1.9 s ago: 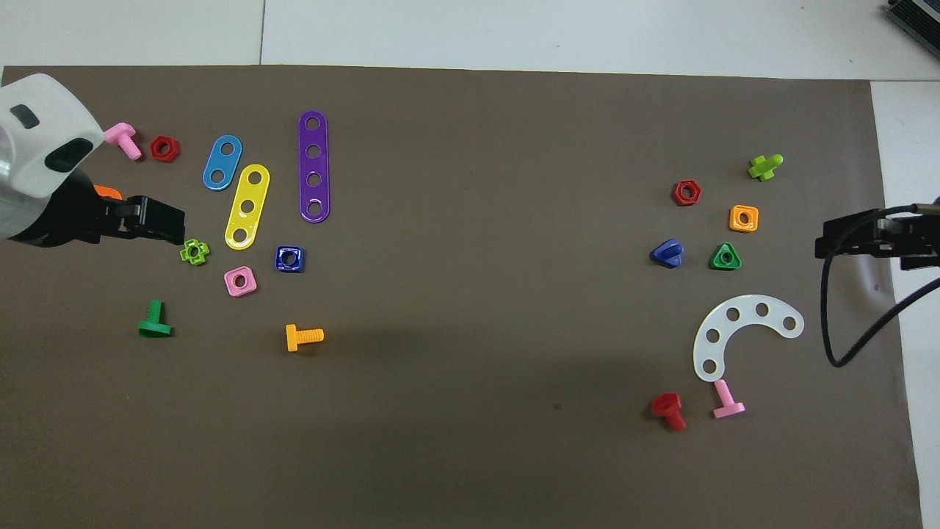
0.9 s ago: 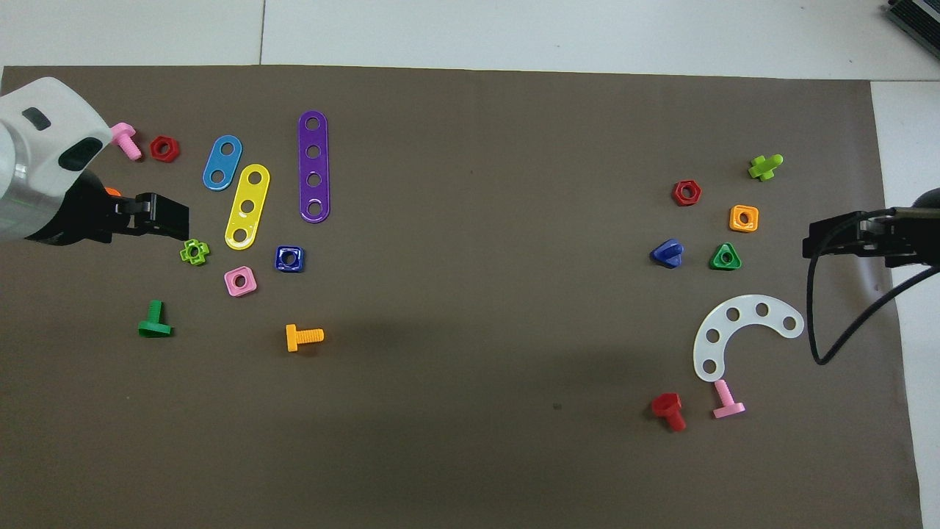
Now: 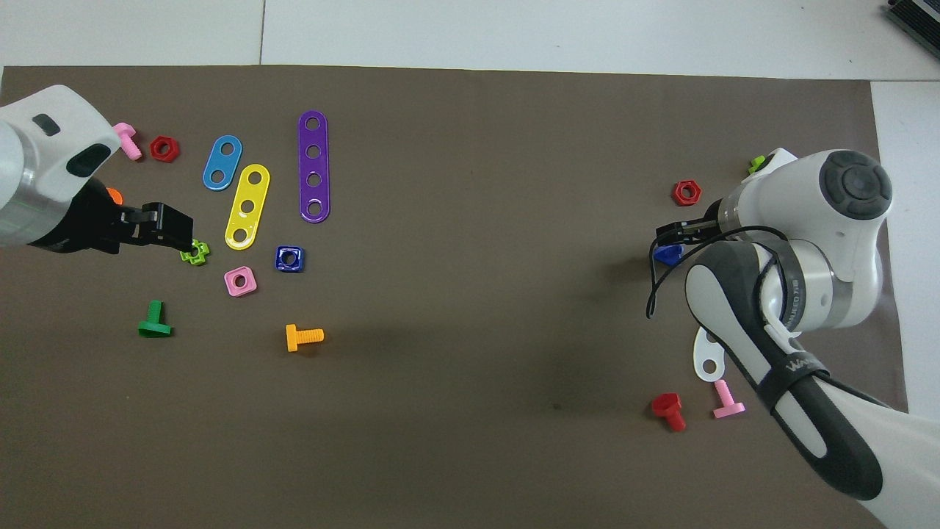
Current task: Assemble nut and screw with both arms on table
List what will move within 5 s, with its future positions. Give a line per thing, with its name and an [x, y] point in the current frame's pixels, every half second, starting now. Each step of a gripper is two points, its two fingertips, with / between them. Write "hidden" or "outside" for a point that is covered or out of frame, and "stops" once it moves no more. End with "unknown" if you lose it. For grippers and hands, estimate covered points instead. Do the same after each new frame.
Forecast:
blue square nut: [291, 259] [291, 259] [291, 259] [291, 259] [291, 259] [291, 259] [291, 259] [292, 236] [298, 212] [345, 205] [439, 216]
blue triangular-head screw: [667, 254] [667, 254] [667, 254] [667, 253] [669, 248] [627, 222] hidden hidden hidden [458, 254] [458, 254]
robot's left gripper: [184, 241]/[115, 243] [254, 237]/[205, 237] [296, 251]/[249, 248] [310, 257]/[266, 249] [309, 264]/[270, 257] [310, 266]/[272, 262] [302, 264]/[278, 262] [301, 245]/[277, 243] [306, 217]/[280, 217] [356, 208]/[330, 209] [438, 223]/[411, 224]
robot's right gripper: [717, 233]/[666, 239] [691, 248]/[657, 254] [684, 255]/[662, 259] [683, 251]/[663, 255] [677, 251]/[667, 252] [645, 214]/[633, 213] [500, 233]/[489, 231] [468, 252]/[457, 250] [469, 254]/[452, 251] [534, 219]/[479, 204] [724, 173]/[659, 157]

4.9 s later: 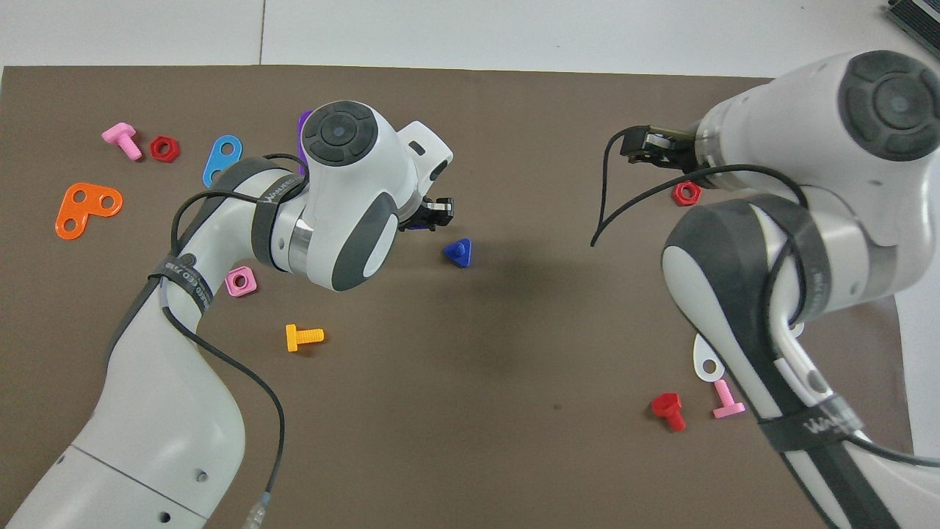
blue square nut: [433, 215] [469, 227] [479, 234] [477, 238] [477, 238] [474, 241] [460, 250] stops
robot's left gripper: [429, 221]/[402, 222] [460, 236]/[434, 238] [468, 246]/[442, 248] [469, 250]/[443, 252] [472, 249]/[446, 251] [471, 250]/[446, 253] [470, 253]/[446, 256] [479, 251]/[435, 256] [411, 185]/[360, 199] [232, 139]/[175, 153] [186, 182]/[114, 192]
robot's right gripper: [696, 174]/[633, 156] [844, 205]/[769, 192] [894, 248]/[814, 238] [902, 252]/[820, 242] [901, 256]/[819, 247] [898, 257]/[816, 248] stops

